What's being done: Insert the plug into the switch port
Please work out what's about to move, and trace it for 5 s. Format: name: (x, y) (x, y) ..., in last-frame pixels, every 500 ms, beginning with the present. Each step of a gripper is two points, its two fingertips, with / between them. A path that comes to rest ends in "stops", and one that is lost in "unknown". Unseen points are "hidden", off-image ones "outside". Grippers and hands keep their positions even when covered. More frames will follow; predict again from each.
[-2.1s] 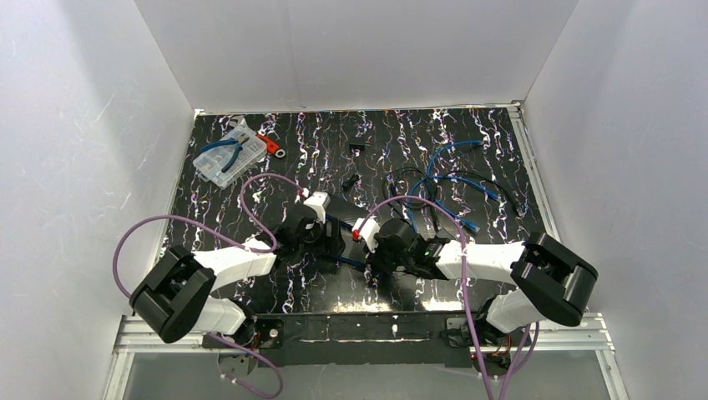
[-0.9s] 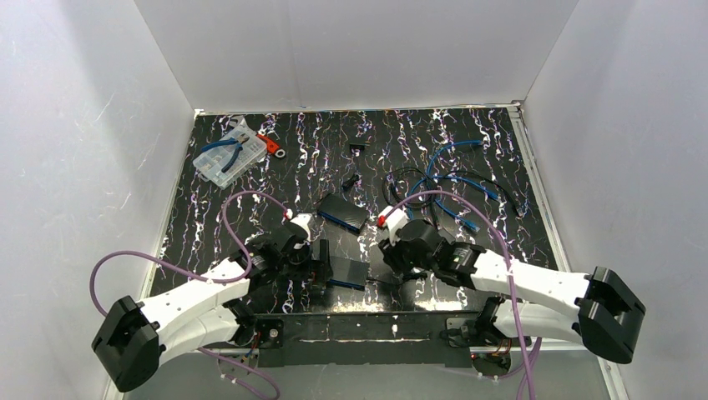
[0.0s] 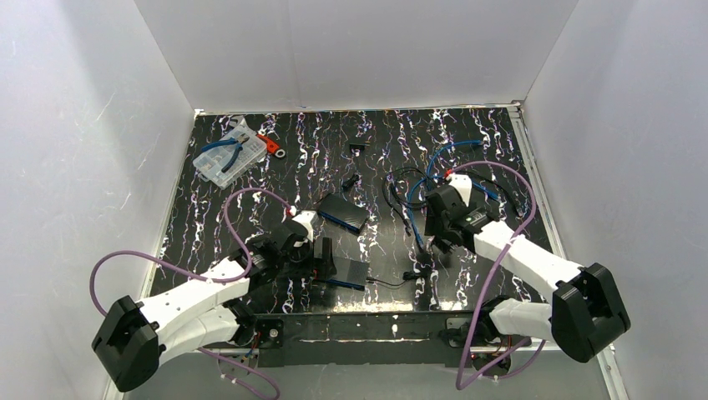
black network switch with blue ports: (342, 273) (342, 273) (342, 273) (342, 273) (342, 273) (342, 273) (342, 273) (342, 273) (342, 271) (343, 262) (336, 253)
black power adapter: (441, 246) (441, 246) (441, 246) (441, 248) (441, 254) (440, 258) (439, 259) (439, 244) (432, 223) (399, 198) (340, 191)
robot's left gripper: (310, 266)/(336, 271) (312, 267)/(339, 273) (313, 267)/(339, 273) (314, 268)/(340, 274) (314, 266)/(340, 273) (315, 266)/(340, 273) (315, 267)/(340, 273) (316, 255)/(343, 261) (312, 248)/(339, 253) (302, 247)/(330, 252) (296, 249)/(324, 254)
robot's right gripper: (433, 226)/(459, 229) (428, 228)/(453, 231) (427, 228)/(451, 232) (426, 232)/(449, 237) (426, 240)/(448, 246) (428, 243)/(446, 249) (430, 246)/(443, 250) (432, 241)/(444, 245) (420, 217)/(433, 218) (377, 187)/(390, 185) (322, 198)/(333, 192)

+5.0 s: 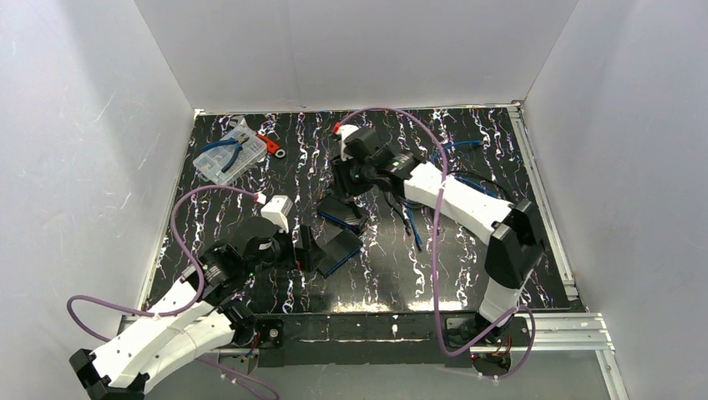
black network switch with blue ports: (337, 252) (320, 261) (311, 266) (311, 266) (311, 266) (311, 266) (311, 266) (311, 266) (311, 266) (311, 266) (317, 268)
black power adapter: (342, 190) (315, 199) (293, 203) (285, 208) (287, 214) (285, 214) (277, 221) (271, 224) stops
robot's left gripper: (298, 249)/(326, 254) (293, 249)/(320, 254) (290, 248)/(318, 253) (289, 248)/(317, 254) (291, 247)/(319, 251) (291, 247)/(319, 250) (294, 247)/(323, 247) (294, 245)/(323, 242) (295, 251)/(323, 246) (307, 249)/(333, 245) (318, 248)/(341, 247)
robot's right gripper: (334, 192)/(346, 187) (306, 207)/(317, 200) (287, 205)/(298, 198) (287, 216)/(297, 209) (290, 223)/(300, 216) (290, 217)/(307, 206) (326, 216)/(345, 205) (378, 219)/(398, 211) (416, 213)/(437, 213) (428, 214)/(445, 217) (429, 221)/(443, 223)

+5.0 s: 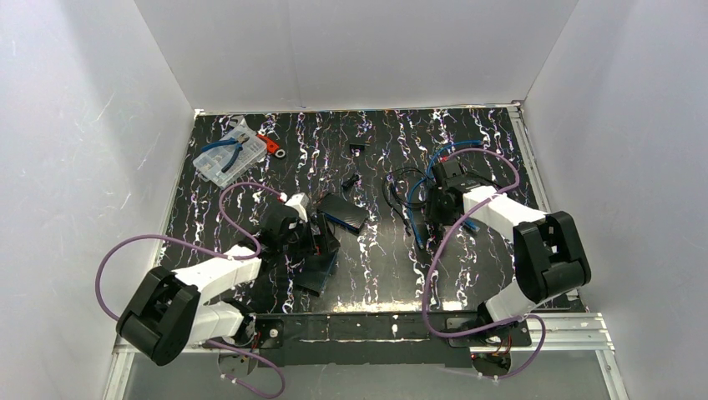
black ethernet cable: (466, 192) (465, 193) (464, 193) (451, 197) (436, 202) (422, 207) (411, 209) (406, 210) stops
robot's left gripper: (316, 247)/(340, 246) (319, 257)/(341, 254) (315, 263)/(338, 260) (319, 252)/(341, 250) (331, 248)/(355, 257) (340, 243)/(364, 263) (357, 232)/(377, 253) (367, 224)/(382, 242) (371, 224)/(378, 233) (373, 223)/(376, 226) (374, 224)/(375, 225)
robot's right gripper: (428, 220)/(443, 222) (431, 221)/(440, 222) (435, 217)/(435, 217) (442, 200)/(443, 200) (424, 210)/(425, 210) (396, 220)/(396, 220) (379, 218)/(379, 218) (368, 216)/(368, 216) stops

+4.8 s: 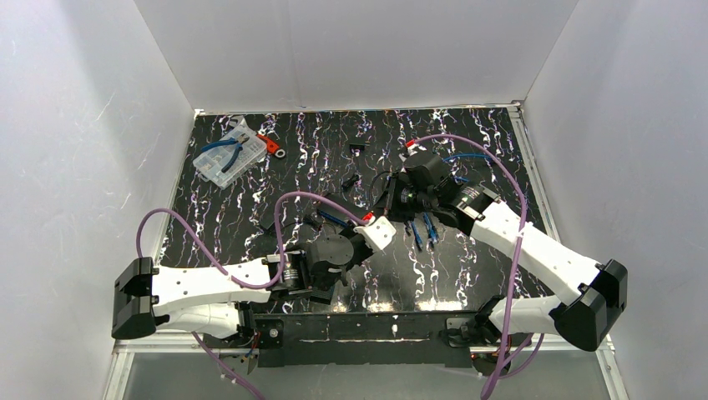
black ethernet cable: (405, 210) (404, 210) (404, 210) (404, 210) (403, 211) (398, 222) (394, 230) (395, 247) (397, 272) (398, 289) (399, 302)
robot's left gripper: (374, 224)/(375, 225) (362, 218)/(377, 235) (365, 211)/(383, 232) (370, 214)/(376, 220) (372, 217)/(373, 218) (368, 217)/(369, 218) (362, 225)/(363, 227) (358, 241)/(359, 242) (347, 248)/(348, 249) (348, 266)/(349, 267) (347, 273)/(348, 273)
robot's right gripper: (369, 214)/(369, 214) (370, 213)/(370, 213) (369, 213)/(369, 213) (369, 212)/(370, 213) (369, 210)/(370, 210) (369, 208)/(379, 212) (385, 216)/(400, 215) (383, 235)/(394, 220) (372, 263)/(376, 240) (358, 266)/(359, 246) (351, 274)/(351, 258)

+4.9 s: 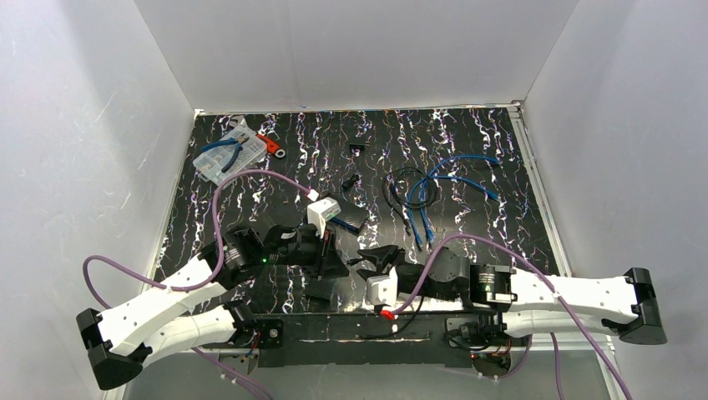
black ethernet cable: (399, 302) (398, 304) (398, 306) (398, 306) (403, 299) (409, 304) (415, 321) (418, 335) (411, 336) (407, 337) (404, 337)
robot's left gripper: (348, 271)/(349, 272) (347, 273)/(348, 273) (348, 273)/(348, 274) (347, 272)/(348, 273) (320, 249)/(334, 263) (303, 239)/(327, 251) (300, 246)/(327, 250) (298, 257)/(326, 259) (301, 272)/(324, 272) (310, 280)/(324, 279) (314, 284)/(326, 284)
robot's right gripper: (356, 271)/(357, 252) (349, 273)/(350, 259) (350, 270)/(350, 260) (350, 263)/(351, 260) (360, 251)/(361, 248) (364, 255)/(364, 250) (362, 291)/(363, 287) (355, 287)/(356, 284) (350, 294)/(351, 291) (352, 300)/(353, 297) (346, 302)/(347, 299)

